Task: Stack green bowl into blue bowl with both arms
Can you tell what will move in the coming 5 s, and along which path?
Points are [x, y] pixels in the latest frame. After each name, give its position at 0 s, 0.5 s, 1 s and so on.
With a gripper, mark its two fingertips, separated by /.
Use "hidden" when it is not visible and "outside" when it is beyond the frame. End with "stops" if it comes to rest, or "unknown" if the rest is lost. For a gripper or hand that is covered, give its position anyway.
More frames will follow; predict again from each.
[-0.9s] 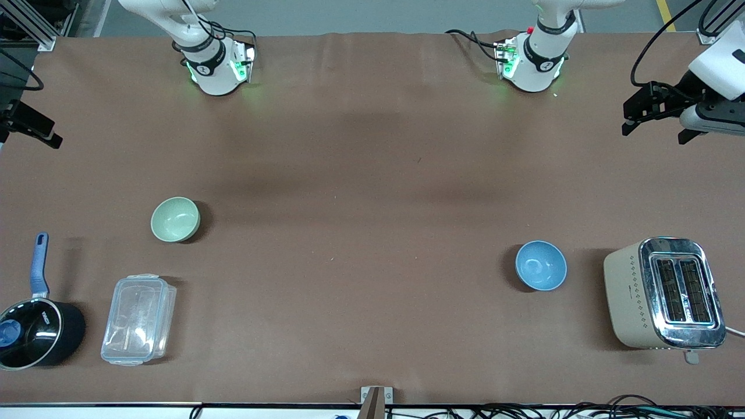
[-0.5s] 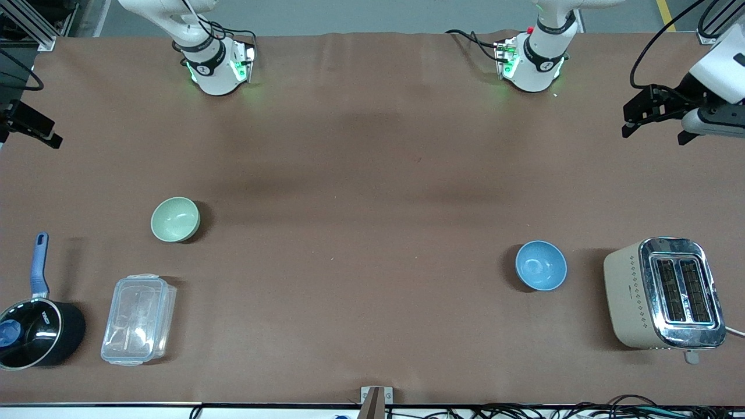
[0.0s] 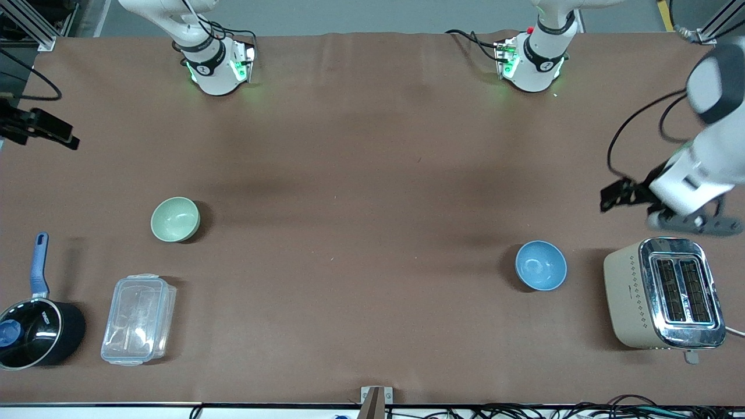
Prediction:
green bowl: [175, 219] [175, 219] [175, 219] [175, 219] [183, 216] [197, 211] [234, 207] [289, 206] [344, 204] [351, 205] [351, 206]
blue bowl: [540, 265] [540, 265] [535, 267] [476, 255] [410, 236] [371, 218] [353, 210] [353, 210] [353, 210] [353, 210] hidden
robot's left gripper: [603, 210]/[646, 214] [557, 255]/[591, 257] [548, 268]/[560, 268] [506, 263]/[507, 263] [397, 216]/[398, 216] [367, 214]/[376, 214] [398, 247]/[432, 243] [539, 243]/[584, 236] [614, 174]/[666, 175] [640, 129]/[693, 132] [630, 128]/[682, 132]
robot's right gripper: [29, 141]/[76, 145] [105, 194]/[142, 194] [135, 209]/[167, 207] [150, 216]/[178, 215] [161, 217]/[169, 217] [160, 212]/[162, 212] [231, 199]/[233, 200] [307, 196]/[308, 197] [327, 196]/[329, 197] [332, 195]/[334, 196] [334, 199]/[335, 200]

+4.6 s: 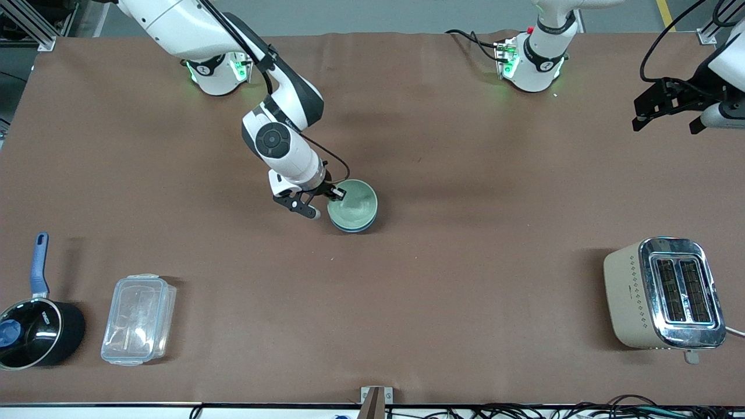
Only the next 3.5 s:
robot's right gripper: [333, 196]/[334, 197] [334, 200]/[336, 200] [331, 203]/[332, 203] [333, 200]/[334, 200] [332, 198]/[335, 199] [310, 194]/[333, 204] [170, 174]/[209, 186] [39, 146]/[87, 152]

